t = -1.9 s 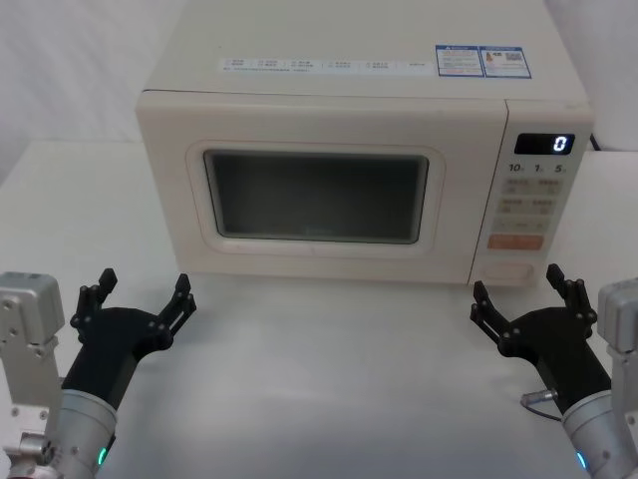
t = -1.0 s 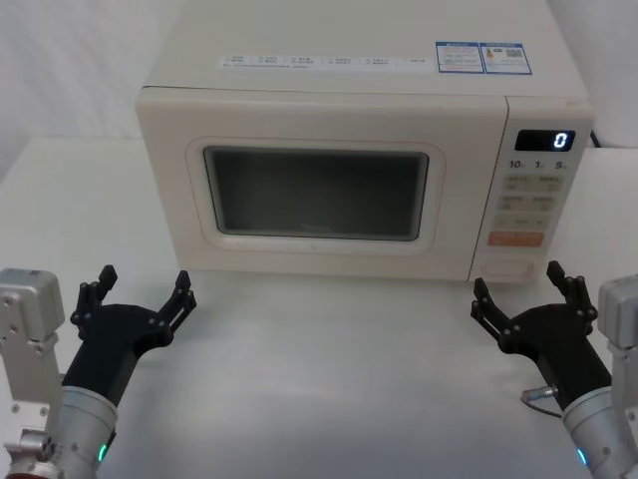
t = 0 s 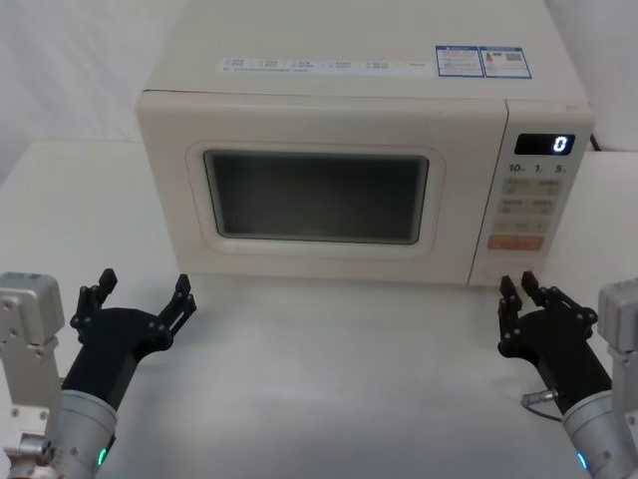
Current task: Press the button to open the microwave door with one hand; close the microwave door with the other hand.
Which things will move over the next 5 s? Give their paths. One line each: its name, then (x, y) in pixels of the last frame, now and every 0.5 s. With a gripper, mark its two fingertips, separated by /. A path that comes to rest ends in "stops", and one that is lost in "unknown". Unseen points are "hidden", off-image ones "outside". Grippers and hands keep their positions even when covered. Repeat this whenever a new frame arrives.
right gripper: (505, 278)/(527, 274) (513, 279)/(523, 278) (514, 279)/(522, 278) (514, 279)/(522, 278) (491, 275)/(499, 273) (473, 287)/(481, 286) (485, 294)/(493, 293) (501, 296)/(509, 295) (506, 287)/(514, 286) (510, 280)/(518, 279) (503, 281)/(511, 280)

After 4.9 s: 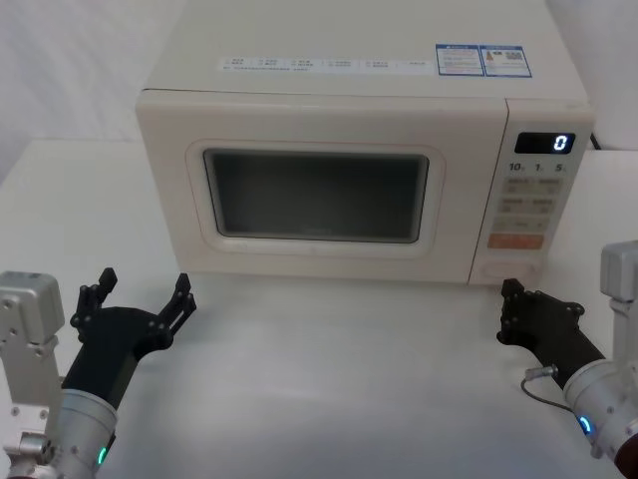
cream microwave door with window: (321, 186) (321, 186) (321, 186) (321, 186) (321, 186) (321, 186) (321, 186) (317, 202) (313, 219) (309, 236) (270, 254)
right gripper: (506, 281)/(514, 280) (491, 279)/(499, 278) (495, 270)/(503, 269) (503, 266)/(510, 265) (508, 269)/(515, 269) (508, 271)/(515, 270) (506, 269)/(513, 269) (501, 266)/(508, 266) (496, 263)/(503, 262) (491, 259)/(498, 258) (498, 263)/(505, 262)

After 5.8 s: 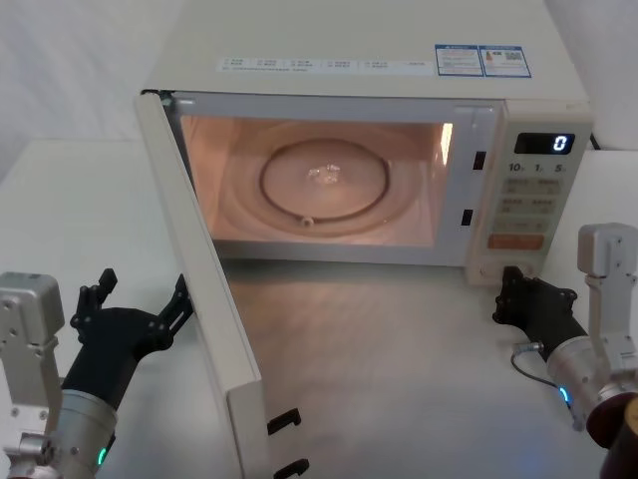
right gripper: (507, 268)/(514, 268) (537, 268)/(545, 267) (570, 264)/(578, 263) (605, 252)/(613, 251) (616, 245)/(628, 243) (605, 244)/(632, 239) (589, 245)/(636, 237) (584, 250)/(636, 239) stops

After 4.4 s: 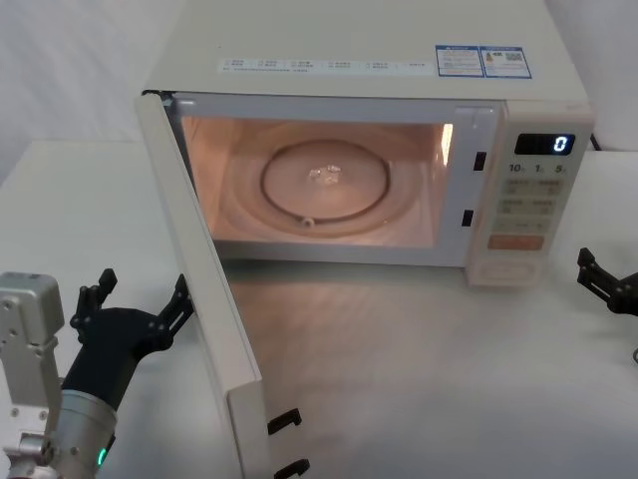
cream microwave door with window: (208, 283) (208, 283) (208, 283) (208, 283) (208, 283) (208, 283) (208, 283) (208, 283) (233, 283) (278, 276) (295, 259)
left gripper: (110, 271)/(182, 277) (115, 271)/(178, 276) (120, 270)/(173, 274) (129, 270)/(162, 273) (137, 272)/(153, 274) (126, 271)/(135, 273) (88, 259)/(97, 261) (98, 246)/(108, 250) (184, 255)/(193, 263) (260, 257)/(266, 266) (339, 237)/(345, 246)

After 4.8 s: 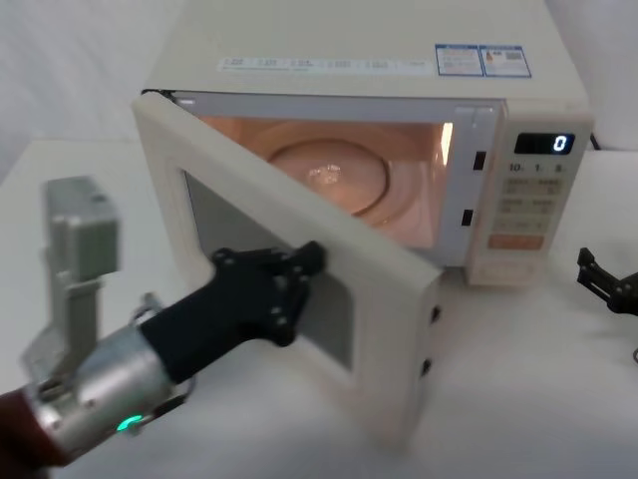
cream microwave door with window: (290, 267) (303, 246) (315, 226) (319, 212) (320, 205) (321, 201) (321, 197) (321, 193) (320, 190) stops
left gripper: (314, 245)/(320, 254) (377, 223)/(382, 232) (429, 202)/(434, 210) (440, 174)/(446, 182) (467, 173)/(473, 181) (473, 169)/(479, 177) (478, 165)/(484, 172) (475, 157)/(482, 164) (473, 150)/(479, 157) (470, 145)/(477, 152) (470, 153)/(477, 160)

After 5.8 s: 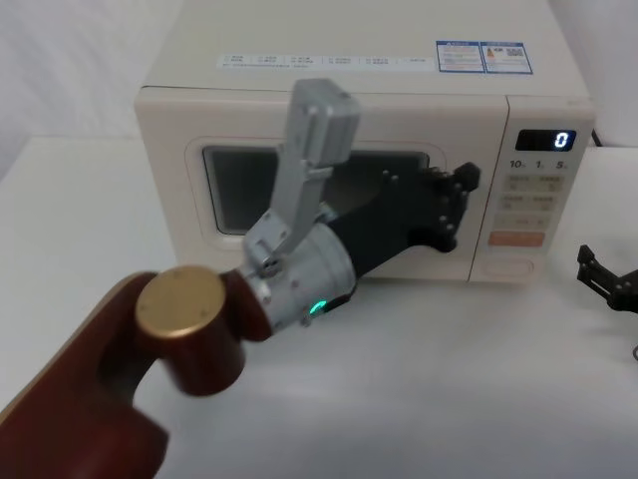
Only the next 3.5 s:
left gripper: (470, 166)/(477, 173) (341, 199)/(349, 204) (212, 233)/(222, 235) (141, 244)/(150, 246) (103, 249)/(112, 250) (108, 254)/(117, 255) (116, 256)/(124, 257) (117, 256)/(126, 257)

